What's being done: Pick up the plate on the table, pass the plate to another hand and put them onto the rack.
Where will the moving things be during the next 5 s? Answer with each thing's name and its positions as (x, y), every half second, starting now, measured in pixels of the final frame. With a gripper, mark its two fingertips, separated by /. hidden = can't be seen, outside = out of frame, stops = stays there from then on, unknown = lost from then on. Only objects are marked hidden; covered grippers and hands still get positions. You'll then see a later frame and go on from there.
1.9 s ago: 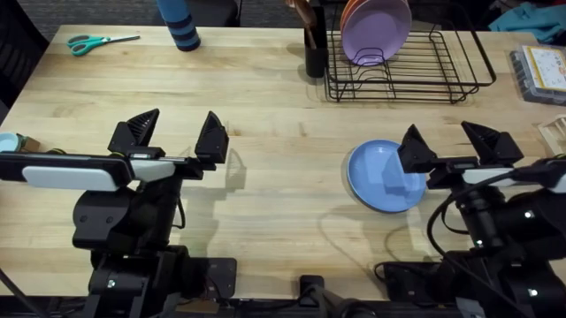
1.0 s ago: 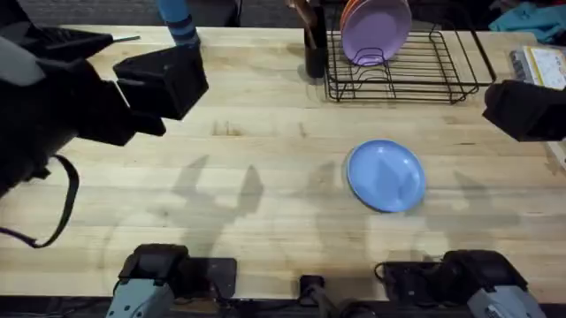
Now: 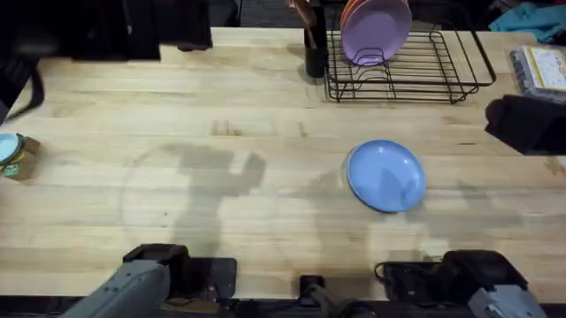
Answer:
robot's left gripper: (130, 37)/(197, 35) (176, 47)/(229, 39) (237, 64)/(280, 51) (300, 73)/(344, 64) (338, 106)/(384, 109) (334, 121)/(378, 128) (333, 141)/(373, 149) (334, 149)/(373, 161) (333, 150)/(369, 163) (343, 156)/(359, 161) (348, 156)/(349, 156)
robot's right gripper: (500, 94)/outside (501, 104)/outside (502, 111)/outside (504, 111)/outside (504, 111)/outside (504, 111)/outside (504, 111)/outside (504, 111)/outside (504, 111)/outside (504, 111)/outside (500, 123)/outside

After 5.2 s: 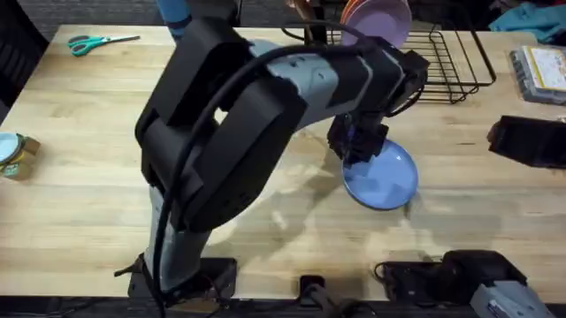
blue plate: (379, 174) (379, 170) (359, 156) (350, 141) (346, 124) (336, 110) (314, 113) (291, 120) (279, 126) (312, 125) (320, 123)
robot's left gripper: (349, 157)/(349, 157) (353, 146)/(353, 146) (336, 132)/(336, 132) (319, 121)/(320, 121) (317, 97)/(317, 97) (305, 81)/(305, 81) (274, 76)/(274, 76) (223, 88)/(223, 88) (234, 101)/(234, 101) (275, 102)/(275, 102) (279, 101)/(279, 101)
robot's right gripper: (500, 123)/outside (501, 123)/outside (501, 123)/outside (501, 123)/outside (507, 122)/outside (511, 122)/outside (511, 122)/outside (531, 80)/outside (498, 67)/outside (427, 66)/(463, 87) (424, 65)/(457, 88)

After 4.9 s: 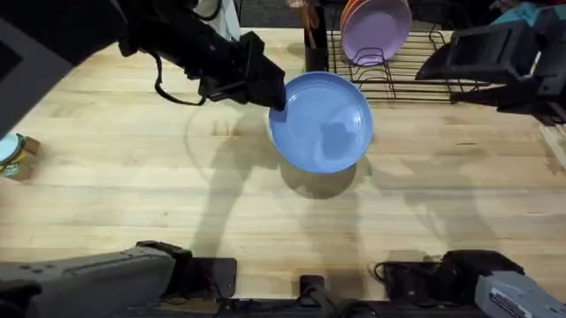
blue plate: (320, 123) (320, 122) (320, 122) (320, 122) (320, 122) (318, 121) (319, 122) (320, 124) (326, 122) (352, 107) (379, 92)
robot's left gripper: (279, 101)/(279, 101) (279, 101)/(279, 101) (279, 101)/(279, 101) (279, 101)/(279, 101) (279, 102)/(279, 102) (278, 101)/(278, 101) (260, 106)/(300, 96) stops
robot's right gripper: (424, 65)/(458, 88) (425, 64)/(456, 90) (405, 82)/(437, 107) (350, 105)/(385, 121) (352, 109)/(375, 120) (362, 118)/(362, 118) (363, 118)/(363, 118) (363, 116)/(363, 116) (363, 109)/(363, 109) (381, 106)/(381, 106) (409, 74)/(409, 74)

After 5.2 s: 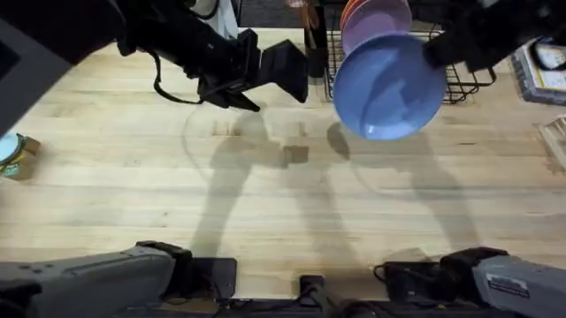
blue plate: (390, 87) (422, 42) (423, 9) (396, 2) (385, 15) (382, 20) (382, 15) (383, 10) (380, 27) (378, 36) (377, 37)
robot's right gripper: (426, 51)/(426, 51) outside outside outside outside outside outside outside outside (386, 7)/(386, 7) (377, 38)/outside

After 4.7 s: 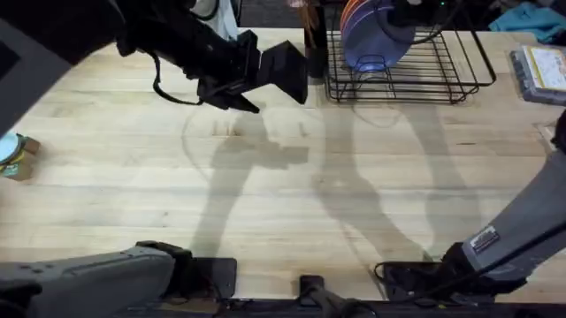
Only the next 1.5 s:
robot's left gripper: (259, 107)/(300, 95) (259, 107)/(300, 95) (259, 107)/(300, 95) (249, 99)/(291, 89)
robot's right gripper: (386, 8)/(387, 7) (377, 38)/outside (386, 31)/outside (425, 37)/outside

